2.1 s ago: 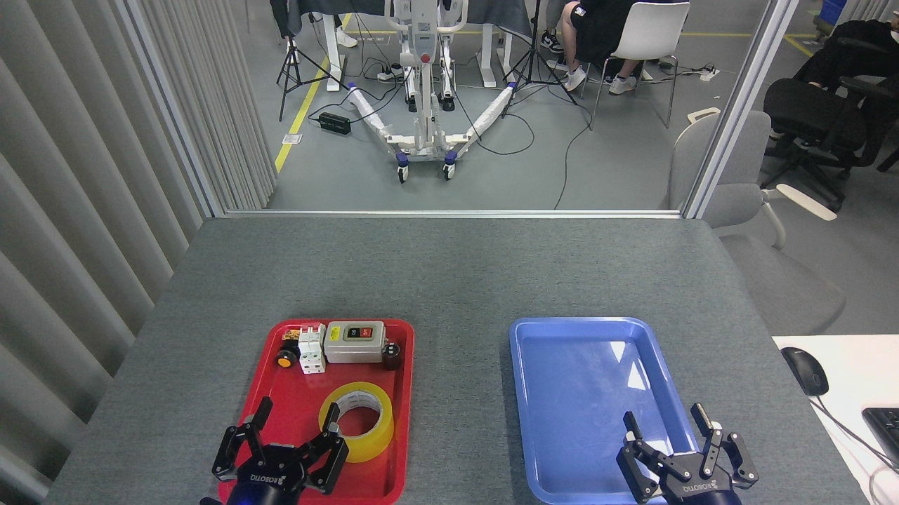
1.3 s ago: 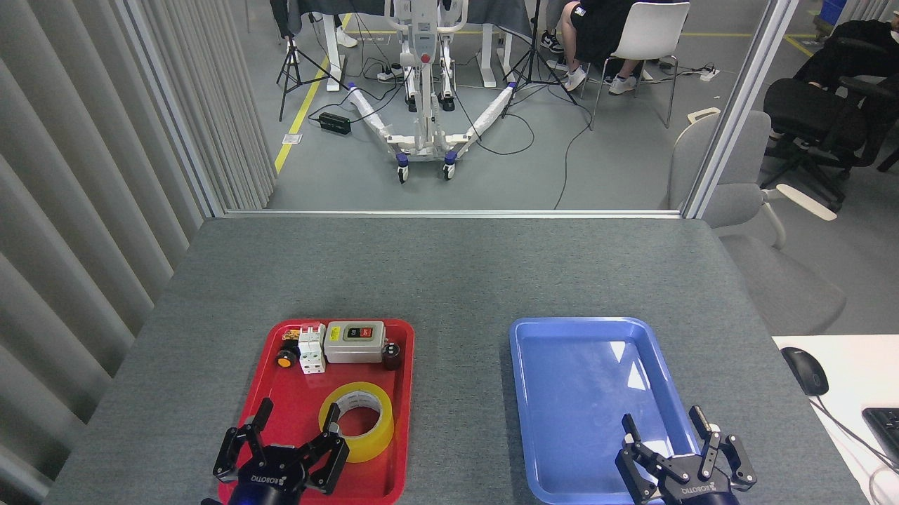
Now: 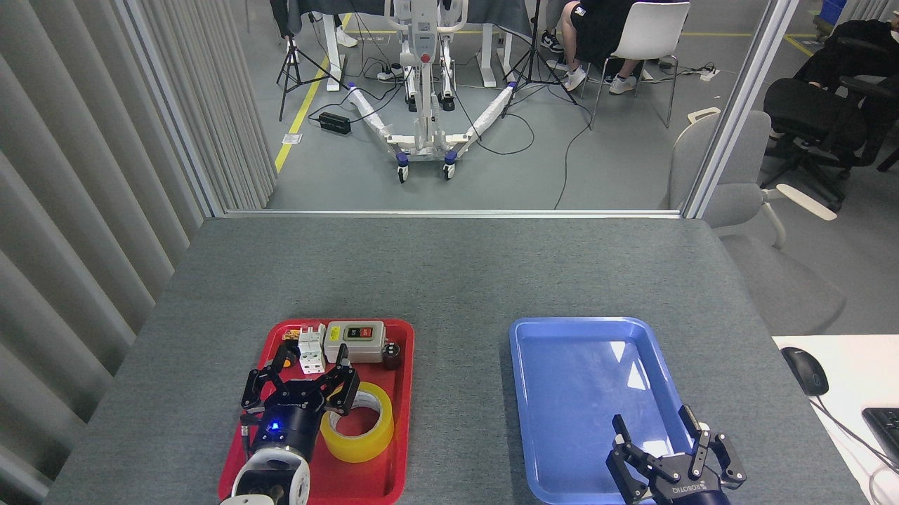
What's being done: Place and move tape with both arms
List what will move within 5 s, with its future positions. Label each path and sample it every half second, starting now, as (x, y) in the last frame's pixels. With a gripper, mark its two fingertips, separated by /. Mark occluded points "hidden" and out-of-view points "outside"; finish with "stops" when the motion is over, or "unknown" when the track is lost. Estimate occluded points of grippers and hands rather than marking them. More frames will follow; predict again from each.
yellow tape roll: (357, 421) (357, 421) (357, 421) (357, 421) (357, 421) (357, 421) (356, 421) (358, 414) (378, 386) (429, 401) (485, 463)
robot's left gripper: (284, 343)/(341, 341) (290, 370)/(344, 365) (290, 394)/(343, 391) (289, 410)/(343, 406) (294, 409)/(347, 407) (302, 412)/(352, 410) (308, 414)/(344, 416) (327, 410)/(327, 410) (357, 378)/(357, 378) (425, 404)/(425, 404) (498, 466)/(498, 466)
robot's right gripper: (682, 407)/(619, 416) (673, 409)/(611, 419) (666, 408)/(604, 419) (665, 408)/(603, 419) (651, 409)/(589, 420) (651, 408)/(589, 419) (651, 407)/(589, 418) (651, 405)/(589, 417) (652, 398)/(590, 409) (652, 395)/(590, 407) (645, 382)/(587, 406)

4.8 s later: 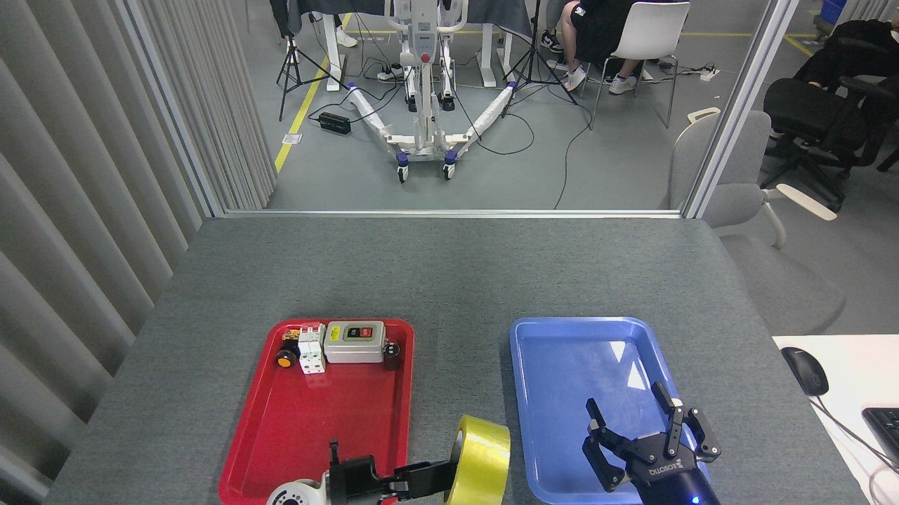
yellow tape roll: (478, 464) (498, 461) (492, 460) (488, 462) (485, 465) (483, 465) (481, 465) (479, 465) (476, 464) (486, 455) (534, 419)
robot's left gripper: (483, 462)/(483, 462) (505, 463)/(505, 463) (504, 467)/(504, 467) (501, 470)/(501, 470) (498, 471)/(498, 471) (496, 471)/(496, 471) (494, 471)/(494, 471) (493, 470)/(493, 470) (492, 470)/(492, 470) (465, 466)/(466, 457) (437, 441)/(437, 434)
robot's right gripper: (653, 384)/(592, 401) (626, 398)/(581, 443) (585, 392)/(561, 450) (525, 400)/(507, 462) (478, 410)/(465, 460) (470, 419)/(461, 455) (473, 415)/(464, 450) (472, 418)/(467, 434) (470, 420)/(467, 434) (467, 419)/(463, 435) (496, 387)/(490, 399)

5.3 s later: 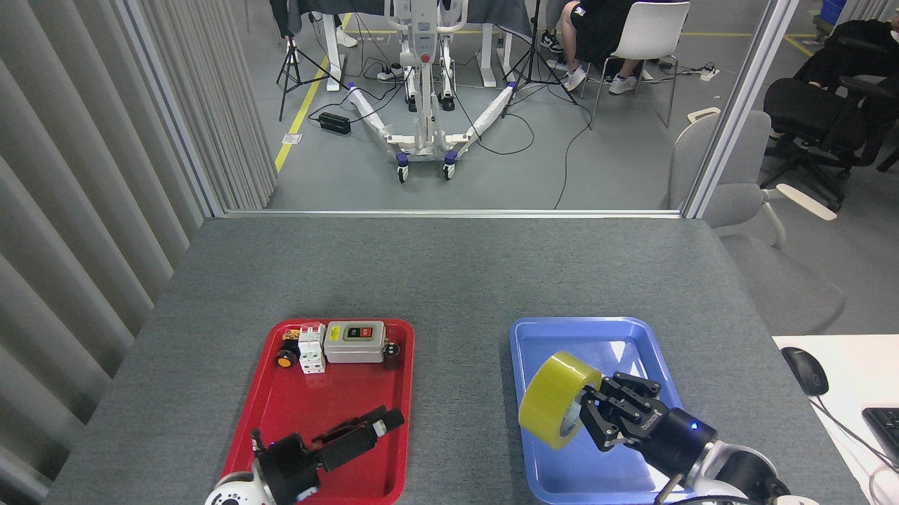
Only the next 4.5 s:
yellow tape roll: (559, 400) (623, 386) (617, 375) (608, 380) stops
robot's left gripper: (389, 411)/(401, 413) (254, 366)/(308, 359) (300, 387)/(362, 386) (296, 388)/(358, 385) (279, 376)/(341, 370) (272, 375)/(335, 370) stops
robot's right gripper: (573, 371)/(565, 378) (652, 382)/(640, 382) (648, 382)/(633, 379) (642, 388)/(621, 385) (643, 388)/(619, 384) (655, 332)/(602, 336) (683, 331)/(624, 338) (709, 395)/(639, 399) (711, 406)/(642, 408) (711, 407)/(642, 409)

